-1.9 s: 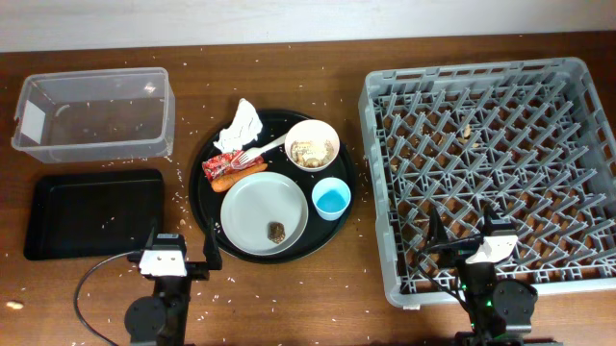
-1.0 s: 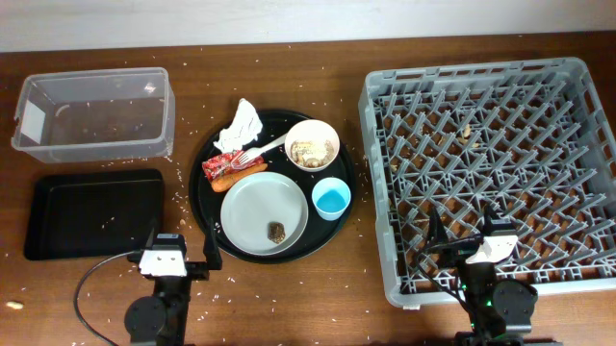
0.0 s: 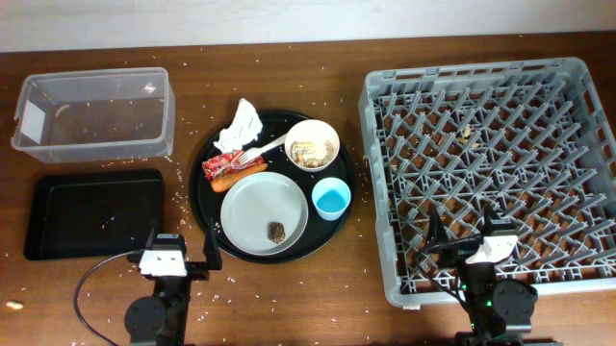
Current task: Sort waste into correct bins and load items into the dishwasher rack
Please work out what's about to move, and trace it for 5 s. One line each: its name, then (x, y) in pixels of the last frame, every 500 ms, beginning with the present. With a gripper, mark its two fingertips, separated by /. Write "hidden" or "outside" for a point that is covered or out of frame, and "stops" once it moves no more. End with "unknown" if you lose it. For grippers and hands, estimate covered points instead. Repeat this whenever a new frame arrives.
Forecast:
crumpled white napkin: (240, 128) (240, 128) (240, 128) (239, 131) (238, 131) (240, 132) (240, 132) (223, 98) (149, 95) (102, 91) (121, 124)
robot's left gripper: (155, 220)/(208, 220) (134, 216)/(191, 210) (128, 103)/(193, 114) (222, 81)/(264, 94) (217, 122)/(247, 130) (232, 134)/(259, 144) (233, 139)/(249, 142) (235, 92)/(235, 92) (107, 114)/(152, 104) (86, 92)/(121, 81) (111, 95)/(126, 90)
robot's right gripper: (435, 208)/(484, 206) (437, 206)/(487, 202) (463, 149)/(524, 147) (427, 131)/(476, 131) (422, 136)/(468, 137) (415, 131)/(456, 133) (405, 129)/(444, 128) (416, 89)/(456, 85) (415, 93)/(455, 88) (415, 99)/(455, 95) (415, 99)/(455, 95)

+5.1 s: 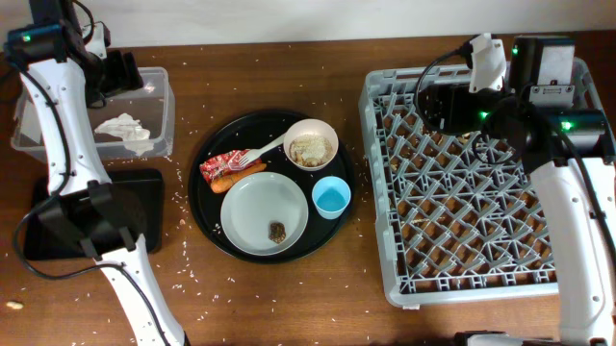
pink bowl: (311, 145) (311, 145) (311, 145) (311, 145) (313, 144) (304, 135) (251, 103) (190, 135) (130, 183) (74, 201) (73, 199)
grey plate: (264, 213) (264, 213) (264, 213) (264, 213) (267, 212) (270, 204) stops
rice leftovers: (311, 151) (311, 151) (311, 151) (311, 151) (312, 150) (303, 140) (249, 108) (185, 142) (122, 193) (78, 231) (81, 237)
round black tray: (272, 185) (272, 185) (272, 185) (272, 185) (274, 184) (278, 177) stops
orange carrot: (238, 178) (238, 178) (238, 178) hidden (240, 176) (244, 169) stops
red wrapper: (229, 164) (229, 164) (229, 164) (229, 164) (232, 161) (236, 155) stops
white plastic fork: (266, 147) (266, 147) (266, 147) hidden (270, 143) (274, 137) stops
robot's left gripper: (109, 95)/(145, 84) (225, 117)/(255, 123) (268, 120)/(293, 131) (327, 122)/(348, 136) (337, 145)/(349, 150) (332, 146)/(332, 146) (286, 109)/(286, 109) (160, 143)/(160, 143) (139, 190)/(139, 190) (69, 188)/(69, 188) (69, 191)/(69, 191)
robot's right gripper: (415, 99)/(455, 95) (415, 102)/(455, 98) (415, 104)/(455, 100) (415, 104)/(455, 101) (421, 108)/(463, 106) (421, 108)/(463, 106) (421, 109)/(463, 106) (421, 112)/(463, 109) (421, 114)/(463, 112) stops

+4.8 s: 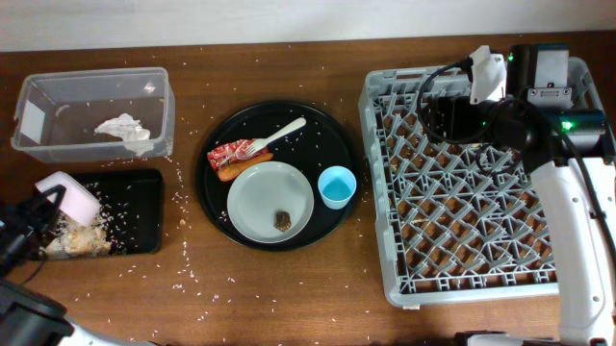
pink bowl: (69, 198) (79, 201) (77, 197) hidden hidden hidden hidden (309, 144) (309, 144) (309, 144) (324, 105)
robot's left gripper: (64, 188)/(64, 188) (69, 190)/(69, 190) (75, 188)/(75, 188) (83, 173)/(83, 173) (262, 99)/(262, 99) (317, 143)/(331, 153) (226, 96)/(249, 100) (138, 89)/(163, 86) (152, 105)/(176, 102) stops
robot's right gripper: (420, 116)/(462, 114) (420, 119)/(462, 117) (420, 119)/(462, 117) (420, 119)/(461, 117) (420, 118)/(461, 117) (420, 121)/(461, 119) (369, 63)/(408, 55) (291, 141)/(331, 123) (327, 123)/(347, 115) (330, 139)/(338, 136) (331, 139)/(331, 139)

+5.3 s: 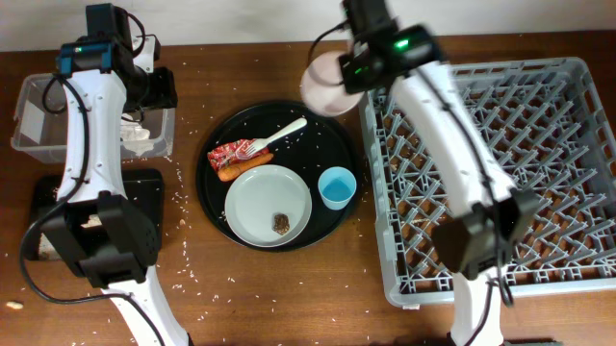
pink bowl: (332, 84) (450, 115) (454, 102) (449, 89) (452, 86) (454, 88) (452, 87) (435, 90) (409, 103) (418, 121) (418, 121)
robot's left gripper: (151, 103)/(176, 100) (151, 103)/(176, 100) (151, 103)/(176, 100) (151, 103)/(176, 99) (150, 102)/(176, 99) (150, 102)/(176, 99) (150, 100)/(176, 97) (150, 99)/(176, 96) (150, 99)/(176, 96) (148, 98)/(179, 94) (271, 123)/(292, 136)
robot's right gripper: (360, 75)/(360, 75) (491, 99)/(491, 99) (468, 95)/(468, 95) (464, 83)/(465, 83) (461, 77)/(461, 77) (485, 73)/(486, 73) (459, 77)/(459, 77) (437, 88)/(437, 88) (402, 131)/(419, 114) (338, 122)/(370, 112) (390, 116)/(417, 115)

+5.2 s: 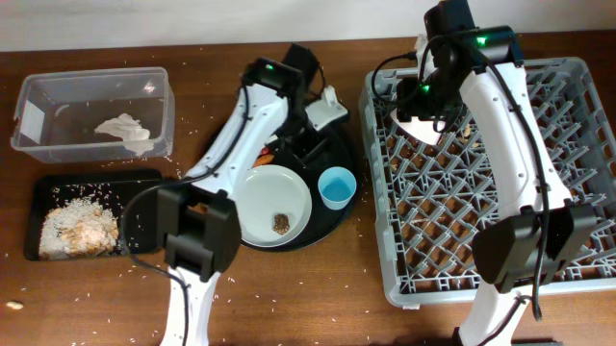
blue cup: (337, 187) (334, 189) (264, 68) (261, 55) (258, 48) (358, 59) hidden hidden (468, 116) hidden (468, 116)
robot's left gripper: (309, 148)/(327, 165) (328, 174)/(328, 174) (250, 63)/(250, 63) (246, 49)/(246, 49) (249, 49)/(248, 48) (238, 71)/(248, 70) (216, 82)/(232, 83) (216, 85)/(232, 86) (216, 95)/(233, 95) (224, 144)/(247, 151) (279, 176)/(298, 185)
robot's right gripper: (399, 115)/(426, 115) (399, 116)/(426, 115) (335, 50)/(357, 45) (267, 79)/(277, 55) (263, 70)/(266, 51) (359, 58)/(373, 58) (474, 85)/(502, 87) (459, 105)/(494, 113) (412, 69)/(458, 72) (322, 92)/(366, 82) (348, 92)/(390, 85)

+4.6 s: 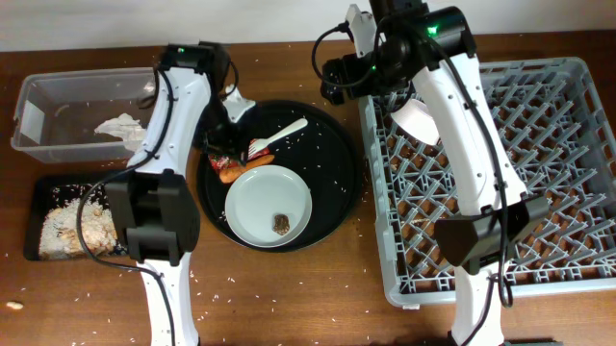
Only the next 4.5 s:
grey plate: (269, 206) (269, 206) (264, 197) (249, 173) (184, 157) (123, 168) (143, 167) (272, 161) (285, 178) (286, 179)
brown food scrap: (281, 224) (281, 224) hidden hidden hidden (118, 200) (141, 222) hidden hidden hidden
orange carrot: (245, 168) hidden hidden (254, 160) (261, 176) (261, 177) (261, 177) (261, 177) (256, 180) (256, 181)
red wrapper: (237, 154) (237, 154) (242, 146) (244, 141) hidden (244, 141) (244, 141) hidden (239, 146) (239, 146)
robot's left gripper: (223, 156)/(246, 163) (300, 186)/(316, 194) (305, 209)/(309, 212) (304, 195)/(304, 195) (211, 140)/(211, 140) (158, 152)/(158, 152) (148, 155)/(148, 155) (305, 176)/(305, 176) (254, 116)/(292, 130) (186, 103)/(228, 103)
robot's right gripper: (323, 92)/(365, 82) (398, 72)/(440, 73) (425, 79)/(464, 84) (425, 80)/(464, 84) (425, 79)/(464, 83) (425, 79)/(464, 83) (426, 79)/(464, 82) (426, 79)/(465, 83) (388, 77)/(425, 77) (315, 160)/(339, 147)

